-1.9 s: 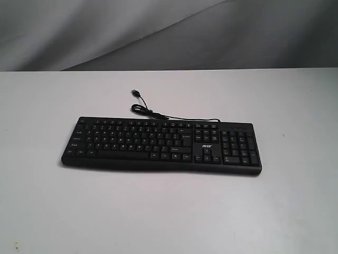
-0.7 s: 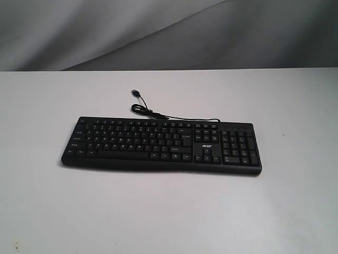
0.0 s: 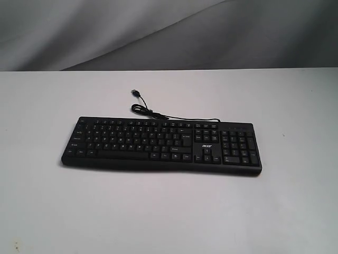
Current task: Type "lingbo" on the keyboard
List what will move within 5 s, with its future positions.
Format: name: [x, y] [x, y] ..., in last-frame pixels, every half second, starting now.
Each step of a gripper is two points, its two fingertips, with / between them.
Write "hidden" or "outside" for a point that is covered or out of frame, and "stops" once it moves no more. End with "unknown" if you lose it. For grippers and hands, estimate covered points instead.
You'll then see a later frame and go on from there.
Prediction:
robot's right gripper: outside [279, 87]/[279, 87] [188, 43]/[188, 43] [130, 141]/[130, 141] [145, 138]/[145, 138] [150, 136]/[150, 136] [151, 140]/[151, 140] [144, 127]/[144, 127] [138, 129]/[138, 129] [140, 132]/[140, 132] [141, 131]/[141, 131]

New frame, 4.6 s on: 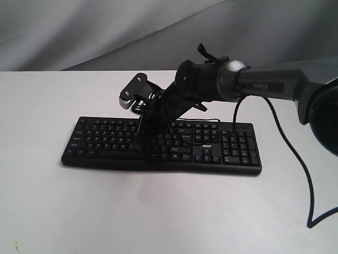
robot's right gripper: [140, 132]/[140, 132] [141, 131]/[141, 131] [143, 133]/[143, 133] [137, 130]/[137, 130] [125, 138]/[125, 138] [127, 140]/[127, 140] [128, 145]/[128, 145] [128, 145]/[128, 145] [118, 135]/[118, 135] [117, 135]/[117, 135] [117, 138]/[117, 138]

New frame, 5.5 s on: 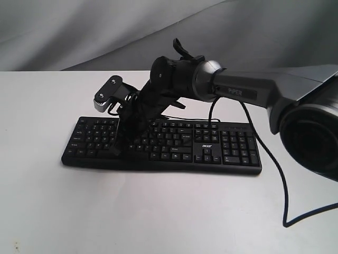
robot's right gripper: [118, 138]/[118, 138] [119, 140]/[119, 140] [120, 145]/[120, 145] [148, 131]/[148, 131] [147, 129]/[147, 129] [149, 132]/[149, 132] [149, 136]/[149, 136] [146, 97]/[146, 97] outside outside outside

